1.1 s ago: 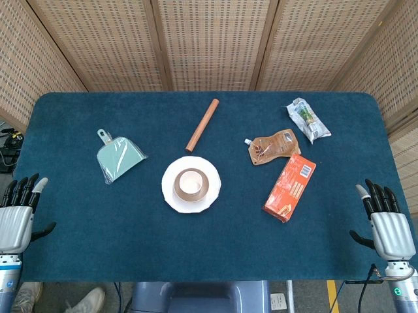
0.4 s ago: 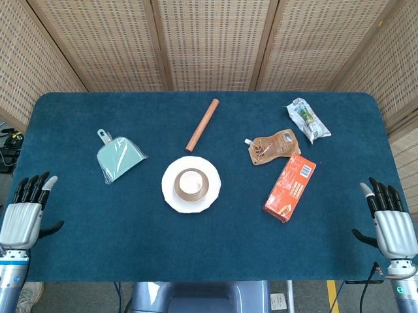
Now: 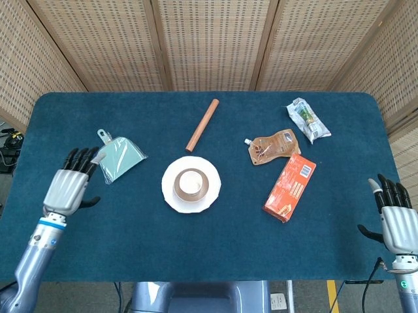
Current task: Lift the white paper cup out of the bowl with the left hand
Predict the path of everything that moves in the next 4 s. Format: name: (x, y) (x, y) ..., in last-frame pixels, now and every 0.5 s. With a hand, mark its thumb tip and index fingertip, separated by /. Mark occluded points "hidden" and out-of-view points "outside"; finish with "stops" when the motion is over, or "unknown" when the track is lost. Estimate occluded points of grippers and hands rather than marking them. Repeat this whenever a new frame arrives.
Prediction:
white paper cup: (191, 183) (191, 183) (191, 183) (192, 183) (180, 171) (153, 172) (139, 178) (138, 181) (138, 183)
left robot hand: (99, 198)/(104, 155) (151, 194)/(168, 159) (176, 195)/(193, 164) (187, 190)/(199, 168) (173, 179)/(185, 155) (146, 179)/(156, 155) (121, 187)/(128, 158) (102, 194)/(106, 156) (86, 199)/(88, 155)
right robot hand: (358, 226)/(369, 179) (370, 222)/(385, 176) (378, 220)/(396, 175) (380, 220)/(400, 174) (379, 221)/(398, 174) (375, 221)/(393, 176) (371, 223)/(386, 177) (367, 224)/(381, 178) (364, 226)/(376, 179)

